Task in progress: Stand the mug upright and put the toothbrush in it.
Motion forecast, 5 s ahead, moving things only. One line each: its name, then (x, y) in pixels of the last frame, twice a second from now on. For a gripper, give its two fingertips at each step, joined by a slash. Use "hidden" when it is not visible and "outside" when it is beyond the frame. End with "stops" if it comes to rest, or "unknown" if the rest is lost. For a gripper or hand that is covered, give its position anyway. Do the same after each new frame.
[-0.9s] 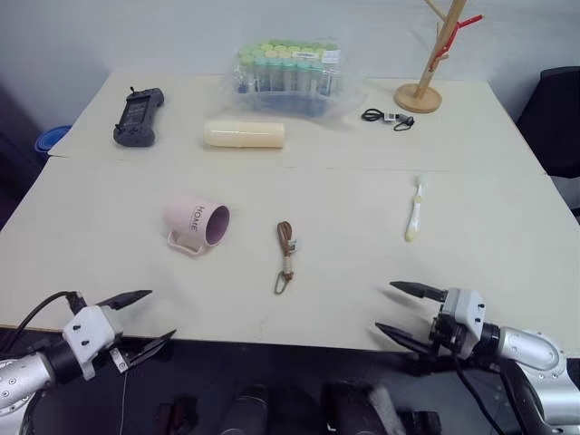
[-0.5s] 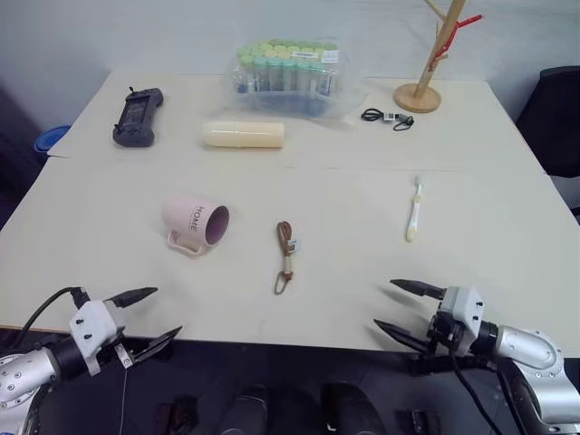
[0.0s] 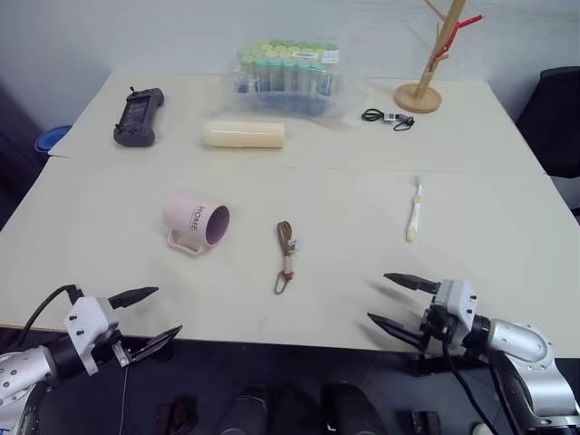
pink mug: (196, 224) (192, 224) (188, 225) (190, 224) (192, 223) (196, 222) (192, 224) (192, 224) (179, 227) (185, 221) (314, 223)
brown lanyard strap: (286, 255) (281, 252) (277, 249) (333, 235) (389, 221) (492, 220) (501, 246) (511, 268) (498, 260) (507, 266) (505, 264)
white and yellow toothbrush: (415, 211) (412, 209) (409, 208) (411, 208) (413, 209) (417, 209) (412, 208) (411, 208) (399, 205) (408, 207) (407, 206)
left gripper: (159, 289)/(182, 325) (169, 287)/(192, 326) (179, 281)/(201, 321) (201, 272)/(222, 313) (223, 263)/(243, 305) (248, 259)/(265, 301) (172, 268)/(197, 303) (105, 272)/(134, 304) (177, 244)/(183, 282) (200, 244)/(198, 251) (316, 246)/(321, 259)
right gripper: (383, 275)/(367, 314) (327, 261)/(309, 286) (278, 253)/(268, 259) (334, 234)/(326, 240) (389, 215)/(383, 220) (491, 210)/(488, 217) (434, 242)/(426, 271) (381, 272)/(369, 316) (381, 269)/(367, 313) (388, 272)/(370, 314) (429, 262)/(400, 300)

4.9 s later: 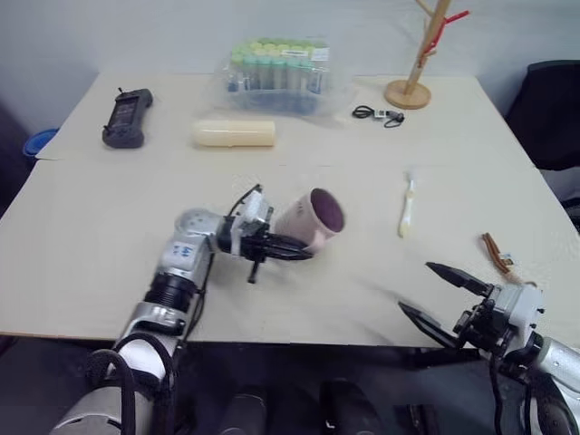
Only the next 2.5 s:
pink mug: (309, 220) (336, 233) (340, 236) (339, 236) (338, 236) (333, 235)
brown lanyard strap: (506, 265) (503, 262) (503, 262) (502, 262) (501, 261) (495, 255)
white and yellow toothbrush: (408, 207) (404, 206) (404, 206) (403, 204) (403, 202) (392, 174)
left gripper: (309, 245)/(314, 256) (343, 254)/(350, 274) (253, 242)/(263, 283) (246, 238)/(258, 279) (238, 234)/(253, 276) (235, 231)/(251, 275)
right gripper: (426, 263)/(398, 302) (440, 260)/(408, 295) (491, 289)/(451, 314) (453, 253)/(429, 269) (416, 217)/(408, 224) (392, 181)/(390, 185)

